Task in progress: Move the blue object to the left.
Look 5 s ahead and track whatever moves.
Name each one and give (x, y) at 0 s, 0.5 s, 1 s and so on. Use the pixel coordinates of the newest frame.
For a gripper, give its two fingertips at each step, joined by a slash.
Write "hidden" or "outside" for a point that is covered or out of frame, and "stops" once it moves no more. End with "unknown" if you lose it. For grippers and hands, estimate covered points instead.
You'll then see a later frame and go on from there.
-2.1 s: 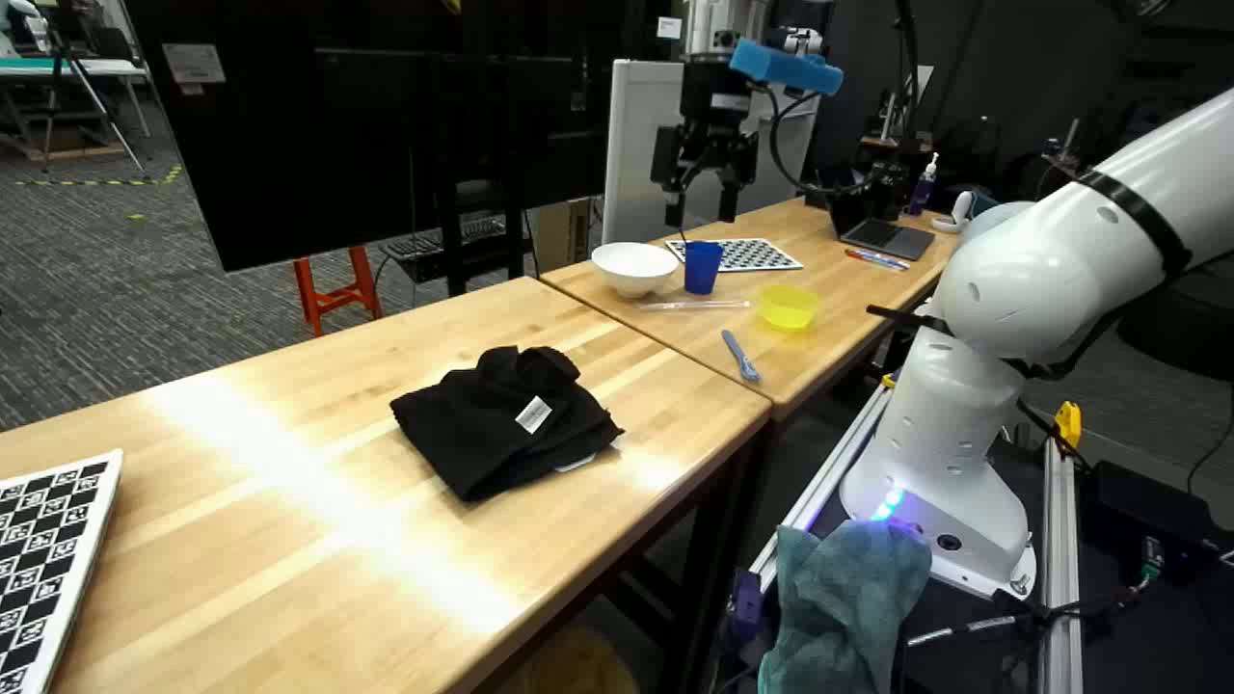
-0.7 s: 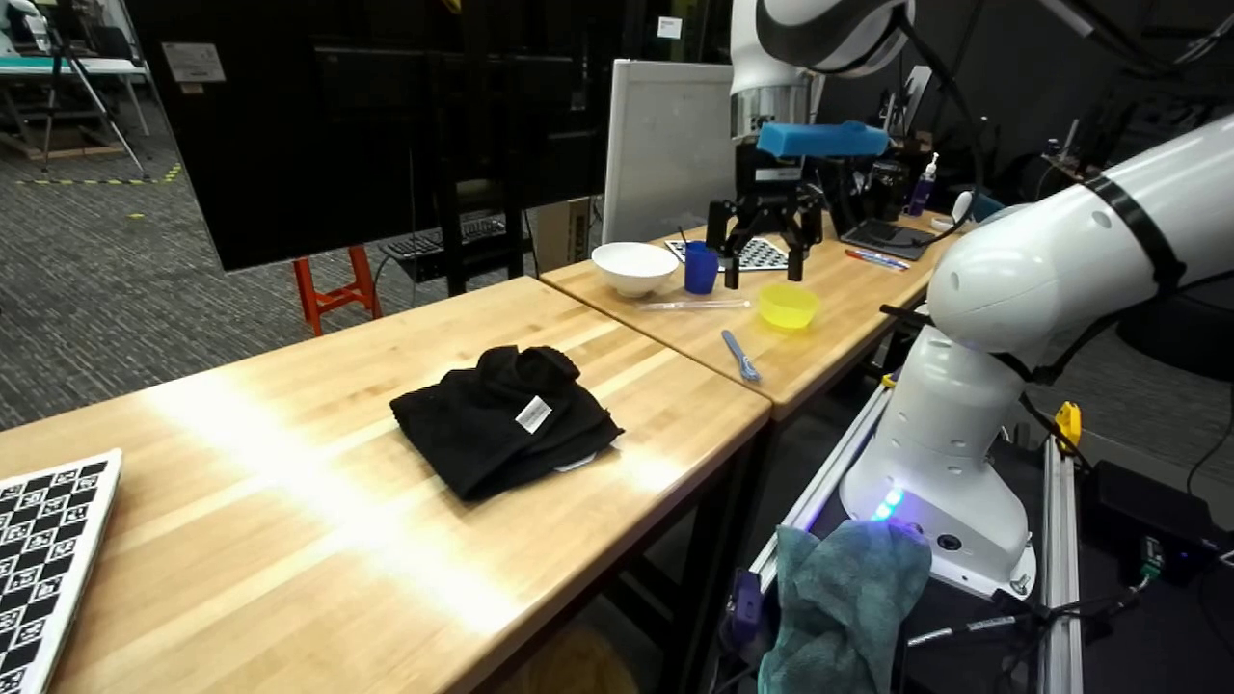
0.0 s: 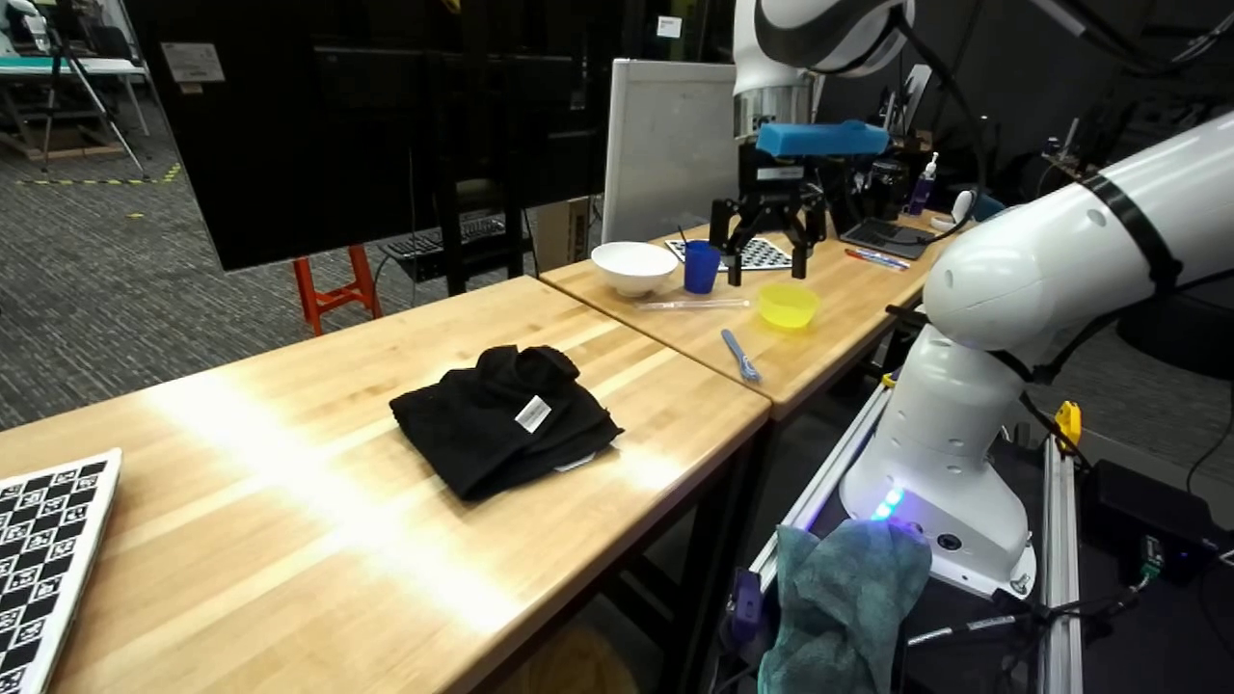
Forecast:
gripper: (794, 279)/(736, 286) (819, 268)/(763, 279) (802, 271)/(753, 286) (769, 290)/(722, 300) (766, 292)/(719, 302) (746, 301)/(700, 308) (738, 341)/(691, 342) (760, 358)/(709, 361) (762, 362)/(711, 365) (760, 361)/(711, 365) (747, 362)/(711, 363)

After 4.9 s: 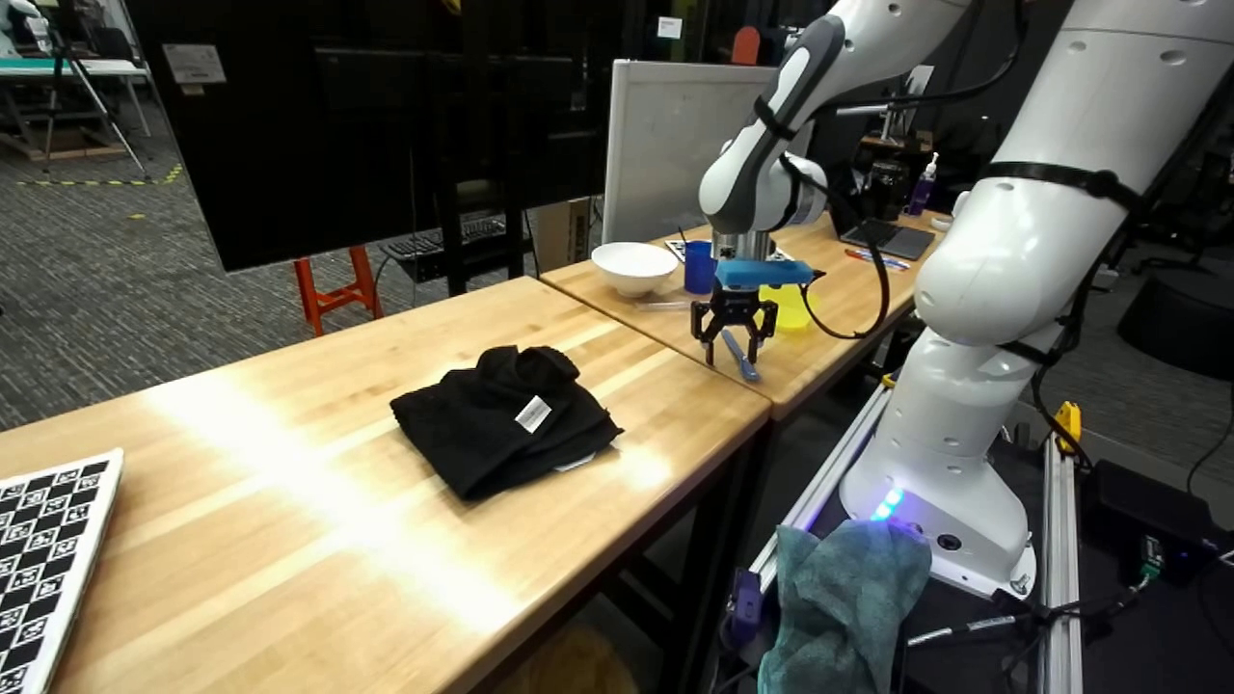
blue plastic fork: (740, 357) (740, 357) (741, 357) (741, 356) (721, 334) (692, 302) (669, 303) (670, 330) (670, 354) (652, 379) (643, 393)
gripper: (750, 362)/(710, 364) (747, 361)/(718, 359) (746, 361)/(733, 360) (746, 361)/(738, 360) (723, 334)/(715, 335) (694, 293)/(686, 294) (664, 303)/(656, 303) (675, 329)/(666, 330) (673, 354)/(664, 355) (653, 379)/(644, 381) (644, 391)/(633, 393)

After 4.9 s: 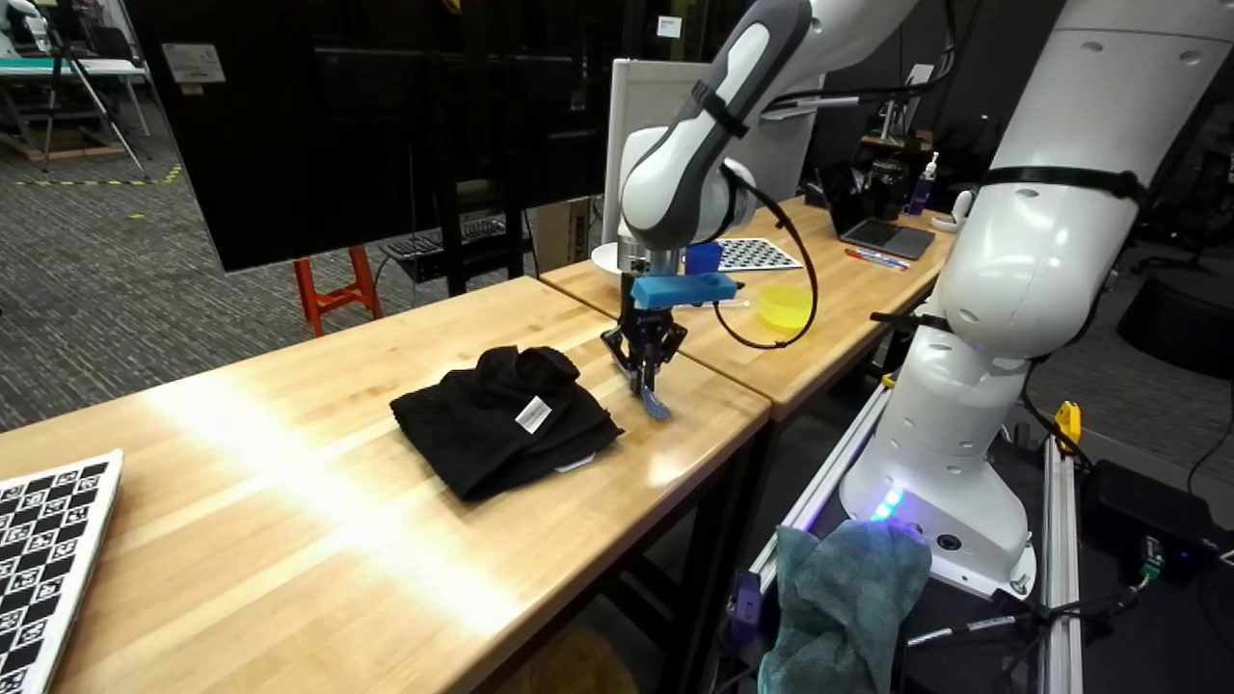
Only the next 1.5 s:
gripper: (645, 390)/(637, 392) (649, 376)/(619, 384) (657, 320)/(604, 333) (686, 282)/(632, 288)

